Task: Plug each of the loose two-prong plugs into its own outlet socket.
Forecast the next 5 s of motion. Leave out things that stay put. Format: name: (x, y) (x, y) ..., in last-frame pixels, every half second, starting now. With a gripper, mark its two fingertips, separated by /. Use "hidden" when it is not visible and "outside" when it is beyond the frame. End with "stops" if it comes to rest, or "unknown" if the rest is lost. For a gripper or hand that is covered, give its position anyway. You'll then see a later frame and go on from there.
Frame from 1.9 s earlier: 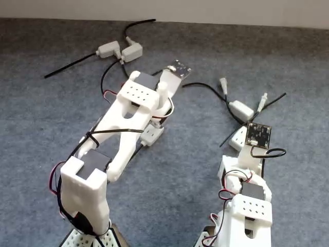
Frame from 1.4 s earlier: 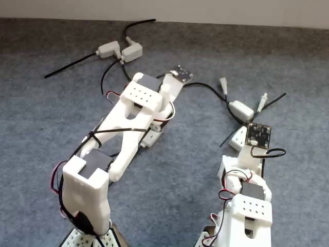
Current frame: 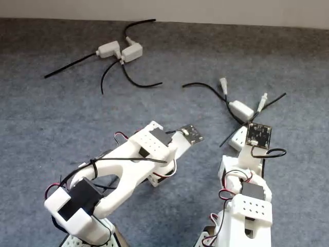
left gripper: (142, 167)/(154, 178) (147, 167)/(154, 174) (154, 166)/(159, 171) (160, 160)/(165, 165) (165, 153)/(170, 158) (170, 146)/(175, 151) (171, 132)/(181, 140) (171, 129)/(182, 138) (171, 129)/(180, 137) (170, 129)/(178, 136) (170, 129)/(178, 135)
right gripper: (238, 151)/(241, 151) (238, 151)/(241, 151) (238, 151)/(241, 151) (238, 151)/(241, 151) (238, 151)/(241, 151) (238, 151)/(241, 151) (234, 148)/(237, 148) (197, 136)/(200, 135) (184, 131)/(187, 130) (179, 129)/(183, 128) (180, 127)/(183, 125)

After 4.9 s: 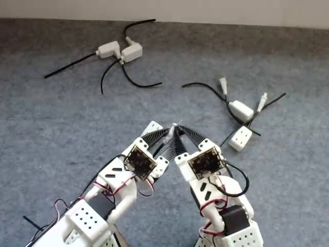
white two-prong plug with black cord: (171, 133) (176, 132) (176, 132) (153, 117) hidden hidden hidden hidden hidden hidden hidden
left gripper: (170, 129)/(177, 135) (172, 129)/(182, 136) (172, 129)/(182, 136) (144, 119)/(155, 125) (139, 114)/(149, 118) (144, 120)/(152, 124) (147, 126)/(154, 129) (148, 127)/(156, 131) (151, 130)/(159, 133) (150, 129)/(158, 132) (146, 126)/(153, 130)
right gripper: (175, 127)/(179, 126) (197, 125)/(201, 123) (186, 126)/(189, 125) (215, 128)/(218, 128) (225, 137)/(228, 137) stops

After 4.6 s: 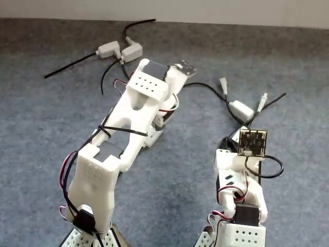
left gripper: (150, 128)/(158, 132) (144, 125)/(152, 129) (146, 127)/(154, 130) (148, 128)/(156, 132) (148, 128)/(156, 132) (145, 127)/(153, 131) (145, 133)/(153, 137) (148, 145)/(155, 149) (150, 156)/(157, 161) (153, 167)/(160, 173) (154, 164)/(162, 171)

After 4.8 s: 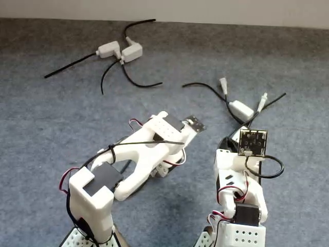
white two-prong plug with black cord: (160, 168) (160, 168) (160, 168) (160, 168) (160, 168) hidden hidden hidden hidden (183, 139) hidden
left gripper: (153, 167)/(160, 173) (156, 158)/(164, 166) (152, 153)/(161, 162) (153, 156)/(163, 165) (155, 159)/(165, 168) (159, 164)/(166, 172) (162, 164)/(167, 169) (168, 156)/(172, 161) (178, 146)/(182, 151) (183, 136)/(188, 140) (187, 144)/(191, 148)
right gripper: (225, 137)/(228, 137) (225, 137)/(228, 137) (225, 137)/(228, 137) (225, 137)/(228, 137) (225, 137)/(228, 137) (225, 137)/(228, 137) (225, 137)/(228, 137) (225, 137)/(228, 137) (225, 137)/(228, 137) (216, 134)/(219, 134) (189, 132)/(192, 131)

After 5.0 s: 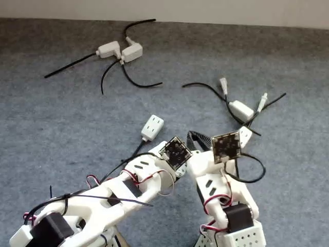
white two-prong plug with black cord: hidden hidden (183, 144) (170, 137) (154, 127) hidden hidden hidden hidden hidden hidden
left gripper: (187, 144)/(191, 148) (186, 139)/(190, 144) (184, 137)/(189, 143) (170, 132)/(177, 137) (154, 118)/(160, 122) (152, 114)/(158, 116) (149, 119)/(154, 118) (148, 122)/(153, 119) (148, 121)/(152, 118) (151, 126)/(155, 123) (150, 125)/(154, 122)
right gripper: (189, 132)/(192, 131) (191, 124)/(194, 123) (199, 120)/(202, 119) (212, 122)/(215, 122) (217, 125)/(219, 124) (220, 126)/(222, 125) stops

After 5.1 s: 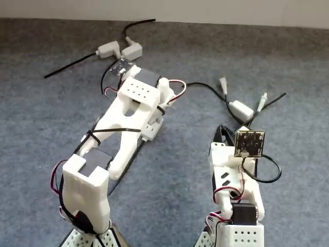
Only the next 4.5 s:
white outlet socket with black cord: (152, 128) (152, 128) (152, 128) (152, 128) (152, 127) (155, 129) (157, 133) (153, 135) (148, 134) (146, 133)
left gripper: (149, 124)/(154, 121) (149, 124)/(153, 121) (148, 124)/(153, 121) (148, 124)/(153, 120) (148, 124)/(153, 120) (151, 127)/(155, 123) (154, 131)/(159, 127) (153, 131)/(161, 129) (152, 132)/(165, 134) (146, 126)/(160, 133)

